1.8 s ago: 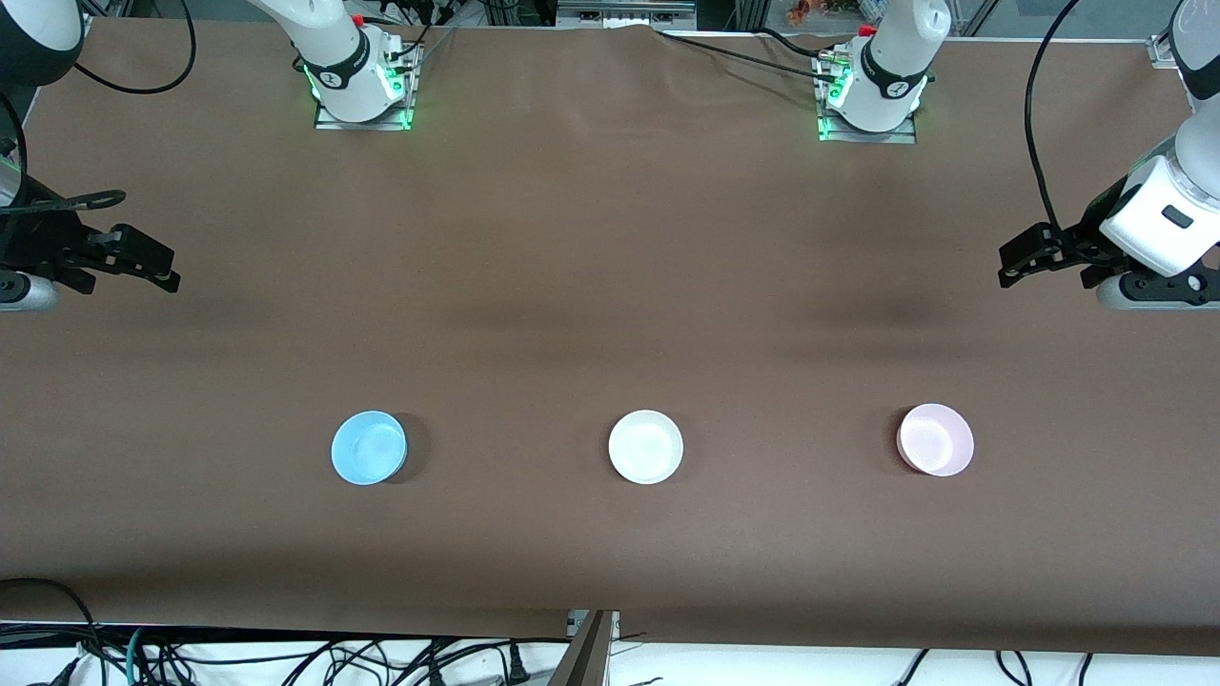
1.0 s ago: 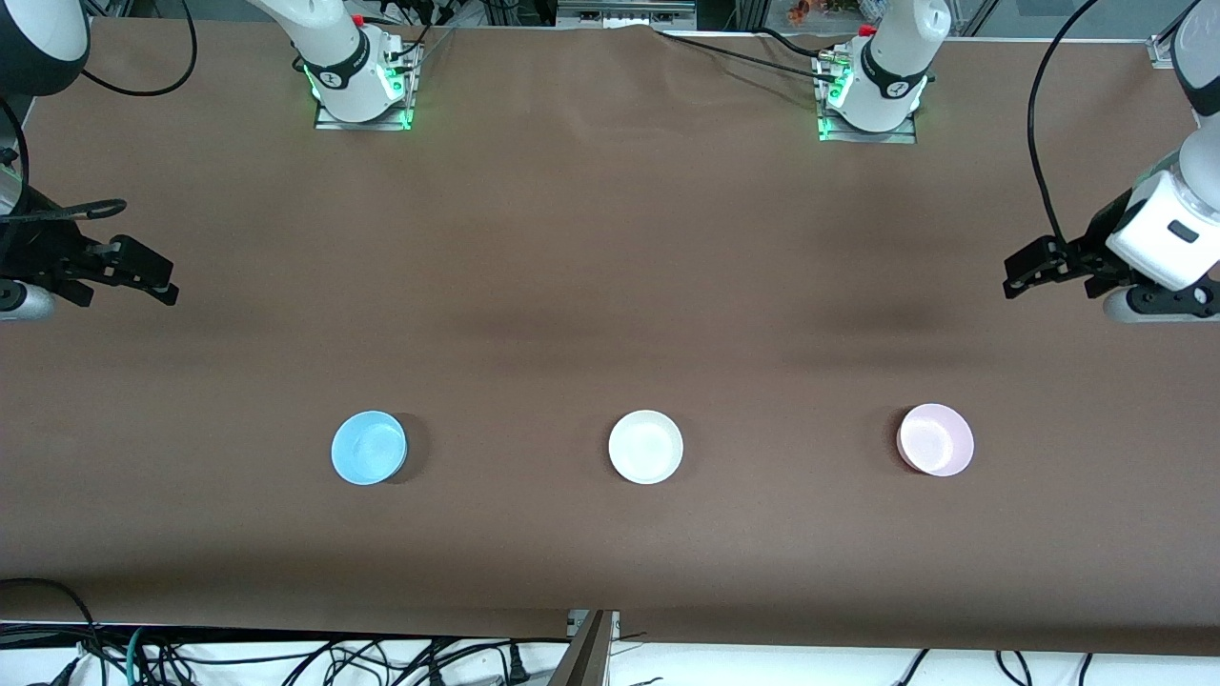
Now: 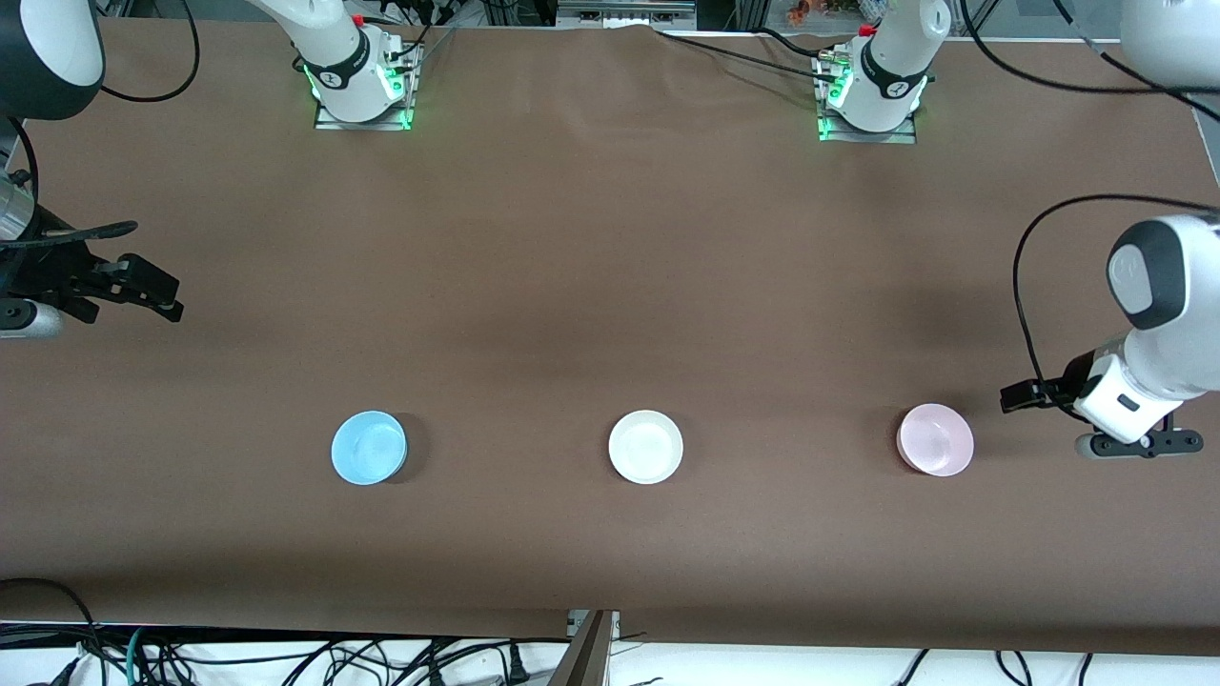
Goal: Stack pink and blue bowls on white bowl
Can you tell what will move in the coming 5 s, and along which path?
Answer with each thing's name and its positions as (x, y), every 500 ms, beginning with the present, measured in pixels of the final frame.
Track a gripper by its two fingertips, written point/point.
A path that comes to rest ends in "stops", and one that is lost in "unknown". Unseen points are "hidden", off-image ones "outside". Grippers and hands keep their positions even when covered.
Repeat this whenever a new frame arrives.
robot's left gripper: (1006, 407)/(1065, 403) (972, 428)/(1024, 426) (953, 436)/(999, 432) (946, 440)/(989, 436) (941, 441)/(981, 437) (945, 441)/(977, 438) (955, 441)/(977, 439) (960, 440)/(972, 440) (965, 441)/(967, 441) (967, 444)/(969, 444) (957, 449)/(958, 449)
robot's right gripper: (98, 316)/(175, 315) (98, 316)/(175, 315) (95, 318)/(173, 318) (91, 318)/(168, 318) (89, 318)/(166, 318) (86, 318)/(163, 319) (83, 321)/(160, 322) (94, 315)/(170, 315) (118, 298)/(190, 298) (132, 286)/(202, 286) (109, 273)/(179, 275)

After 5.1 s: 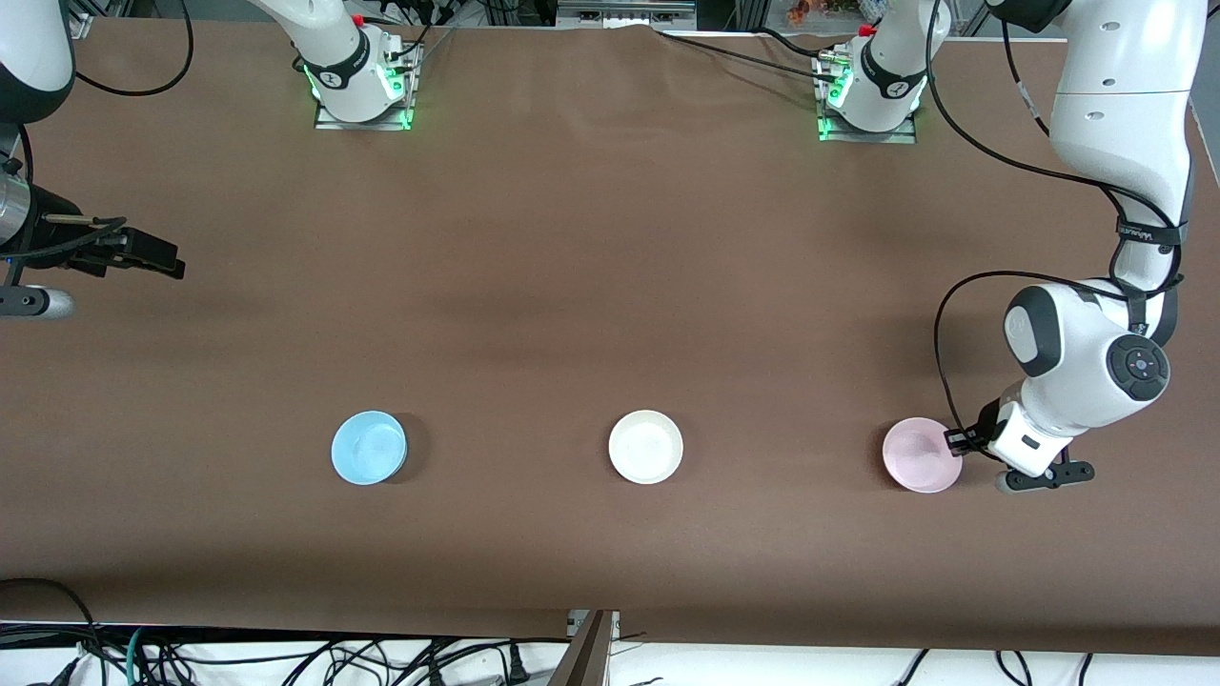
pink bowl: (923, 455) (889, 464) (832, 465) (741, 443) (696, 423) (676, 427) (661, 429) (654, 427) (649, 432) stops
robot's left gripper: (954, 450)/(955, 450) (921, 455)/(922, 455) (859, 449)/(860, 449) (761, 423)/(763, 422) (720, 403)/(721, 402) (693, 403)/(695, 402) (685, 409)/(686, 408) (675, 404)/(676, 403) (671, 410)/(672, 409) stops

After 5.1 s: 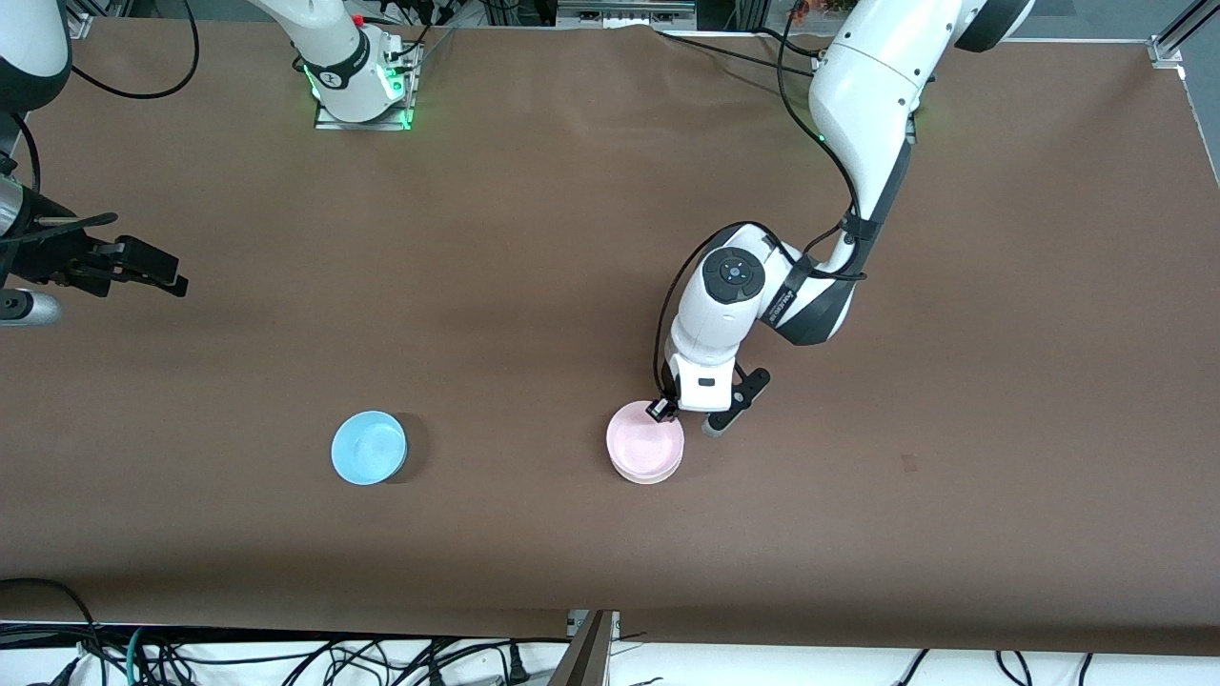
robot's left gripper: (666, 415)/(667, 415) (667, 416)/(668, 415) (668, 415)/(669, 414) (669, 415)/(671, 414) (666, 421)/(675, 412) (662, 433)/(677, 419) (706, 444)/(720, 428) (804, 445)/(821, 428) (969, 425)/(990, 412) (1036, 391)/(1062, 384) (1009, 329)/(1036, 325)
robot's right gripper: (111, 289)/(181, 289) (111, 289)/(181, 289) (111, 289)/(181, 289) (111, 289)/(181, 289) (112, 299)/(182, 300) (166, 366)/(230, 368) (233, 409)/(291, 410) (261, 427)/(317, 426) (280, 441)/(334, 439) (294, 441)/(343, 441) (330, 441)/(346, 441)

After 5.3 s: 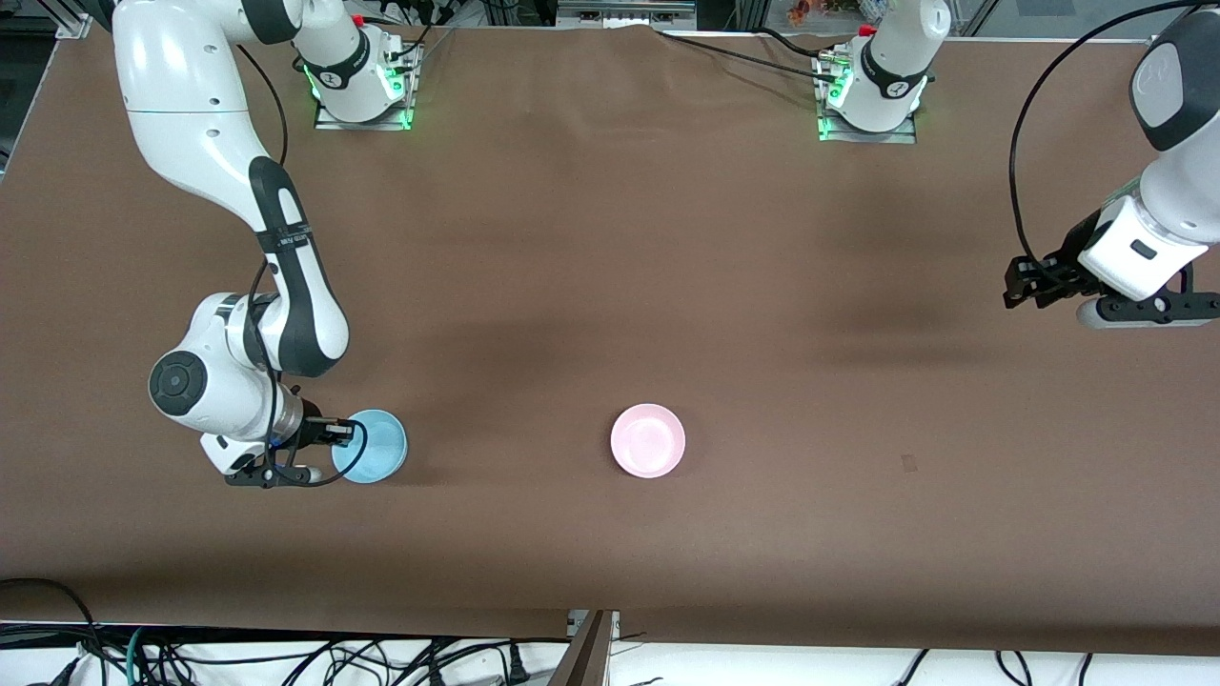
blue bowl: (370, 446) (442, 434) (515, 421) (604, 412) (654, 425) (651, 428) (649, 432) stops
robot's left gripper: (1008, 301)/(1037, 300) (1012, 296)/(1045, 296) (1002, 289)/(1072, 290) (1008, 277)/(1080, 278) (1001, 283)/(1072, 284) stops
robot's right gripper: (337, 441)/(344, 441) (368, 444)/(369, 444) (481, 417)/(482, 417) (600, 390)/(601, 391) (623, 415)/(624, 416) (621, 419)/(622, 420) (617, 423)/(618, 424) (615, 426)/(616, 426) (616, 427)/(617, 427) (605, 424)/(628, 430) (566, 421)/(617, 433)

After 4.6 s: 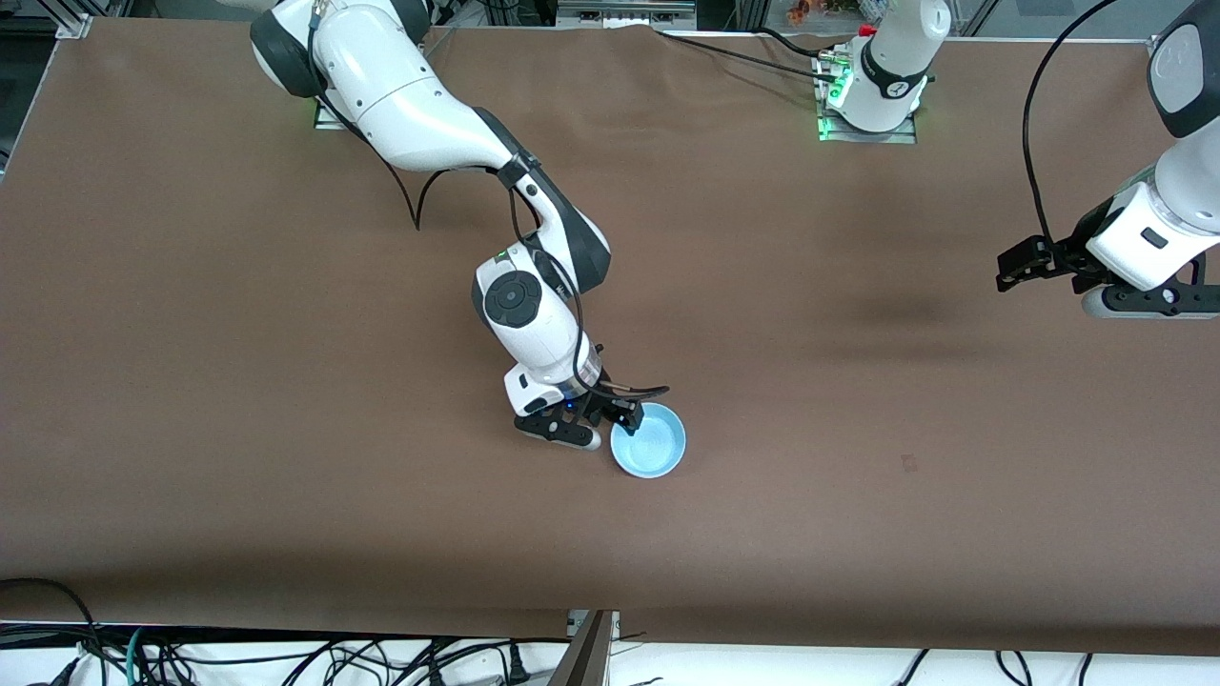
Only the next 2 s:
robot's right gripper: (600, 423)/(631, 430) (534, 421)/(588, 433) (345, 376)/(409, 379) (211, 252)/(278, 249) (176, 234)/(246, 224)

